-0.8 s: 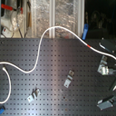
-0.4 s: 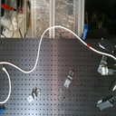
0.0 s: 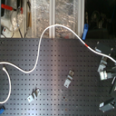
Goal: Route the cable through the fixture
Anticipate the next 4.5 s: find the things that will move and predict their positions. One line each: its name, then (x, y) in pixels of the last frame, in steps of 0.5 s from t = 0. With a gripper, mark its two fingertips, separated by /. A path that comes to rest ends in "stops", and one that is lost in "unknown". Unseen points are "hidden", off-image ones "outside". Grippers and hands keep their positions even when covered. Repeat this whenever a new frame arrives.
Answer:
white cable with red mark: (39, 48) (39, 47) (39, 47) (39, 46) stops
robot gripper: outside outside (102, 66)/(101, 69) (100, 65)/(100, 69) (103, 63)/(103, 67) (103, 62)/(103, 66) (101, 63)/(102, 66) (97, 62)/(98, 66) (98, 61)/(99, 65) (95, 61)/(96, 65)

